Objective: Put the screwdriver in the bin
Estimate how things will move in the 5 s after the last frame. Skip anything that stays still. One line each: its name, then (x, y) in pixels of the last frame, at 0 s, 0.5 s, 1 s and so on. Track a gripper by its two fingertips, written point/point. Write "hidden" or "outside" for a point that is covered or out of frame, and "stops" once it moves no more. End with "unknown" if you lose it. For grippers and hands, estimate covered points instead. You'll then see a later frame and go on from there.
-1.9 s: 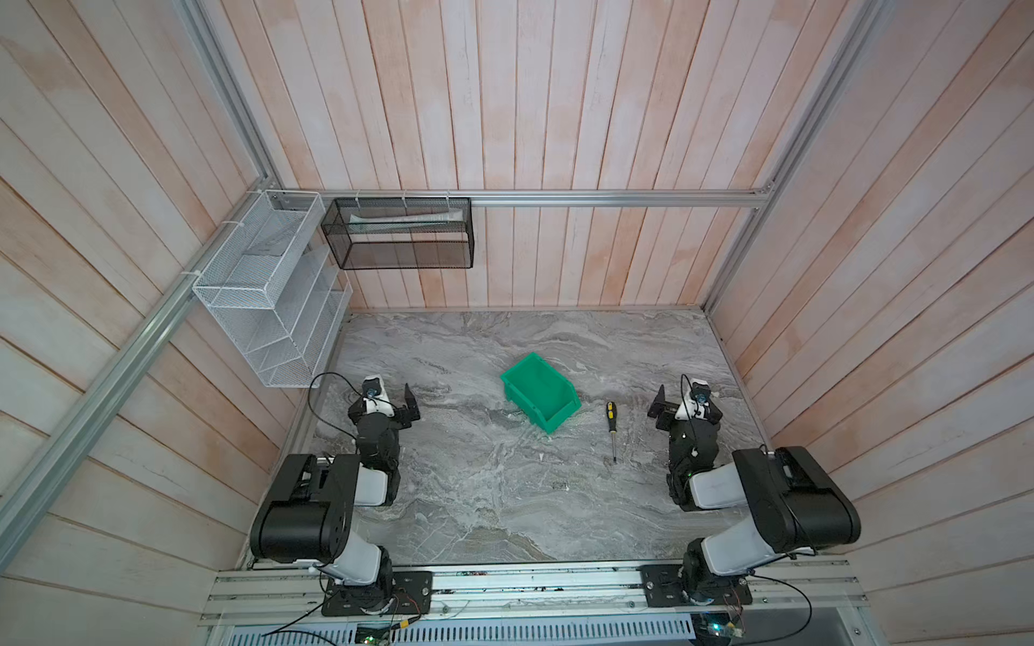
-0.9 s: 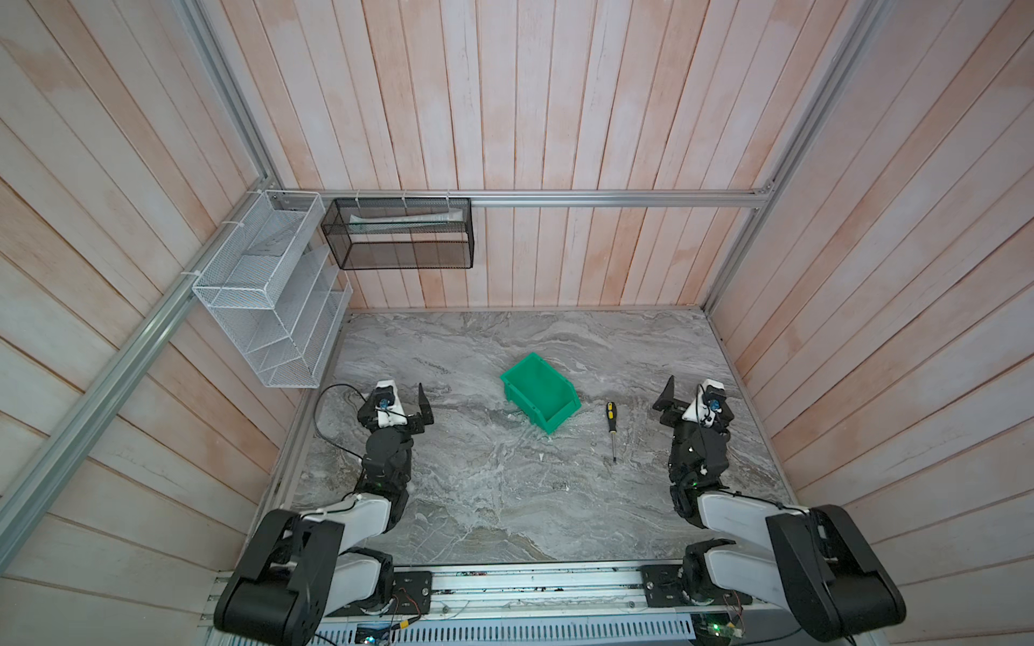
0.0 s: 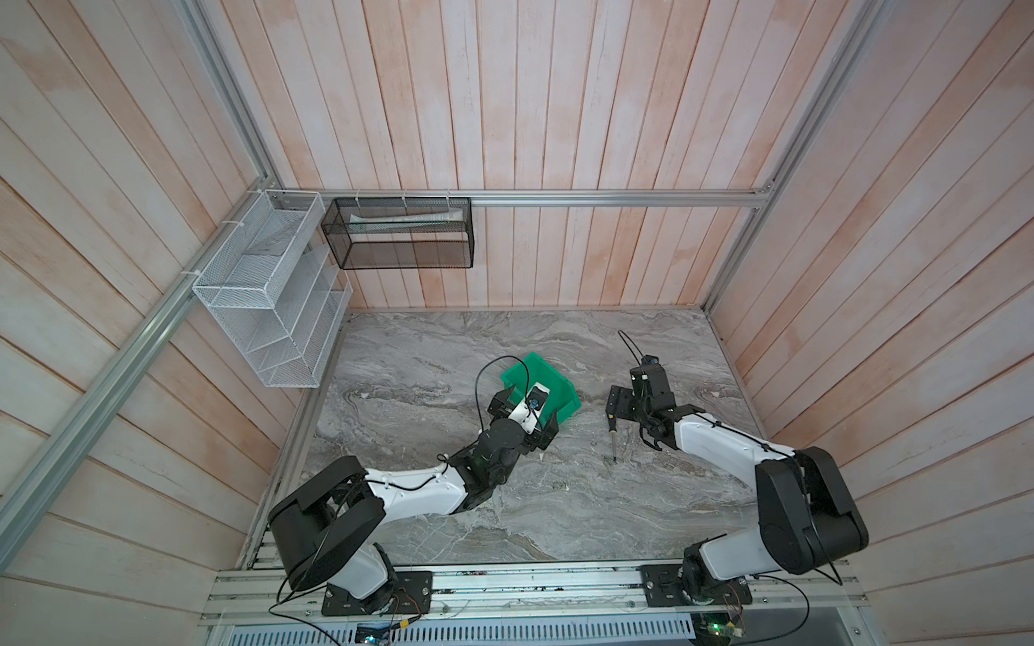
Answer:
black and yellow screwdriver: (612, 426) (612, 426) (612, 428) (596, 390) (557, 371) (540, 373) (538, 377) (539, 386) (538, 393) stops
left gripper: (515, 389)/(556, 413) (504, 384)/(543, 401) (506, 386)/(546, 403) (502, 384)/(540, 401) (487, 385)/(526, 395) stops
right gripper: (607, 405)/(624, 404) (603, 418)/(619, 418) (605, 418)/(616, 418) (591, 381)/(600, 381) (551, 363)/(561, 362) (533, 366)/(543, 364) (532, 371)/(541, 369) (533, 380)/(543, 378) (532, 387)/(541, 385) (528, 386)/(542, 384) (535, 374)/(553, 369)

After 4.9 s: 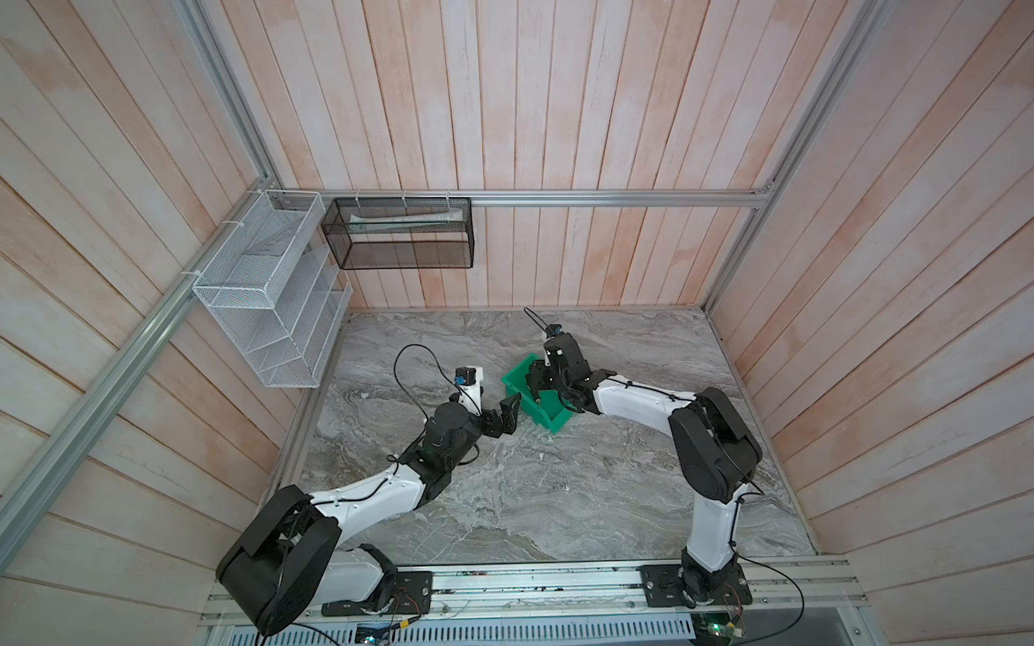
left gripper: (481, 386)/(522, 392) (480, 385)/(520, 392) (478, 383)/(518, 391) (459, 379)/(500, 384) (398, 388)/(439, 375) (356, 402)/(397, 383) (355, 396)/(399, 387) (359, 389)/(403, 384) stops
right gripper: (527, 383)/(545, 375) (557, 352)/(578, 354) (631, 375)/(672, 387) (670, 399)/(725, 416) (672, 392)/(724, 411) (672, 385)/(720, 403) (667, 382)/(714, 398) (671, 390)/(717, 406) (669, 392)/(715, 404) (661, 387)/(707, 392) (659, 384)/(704, 389)

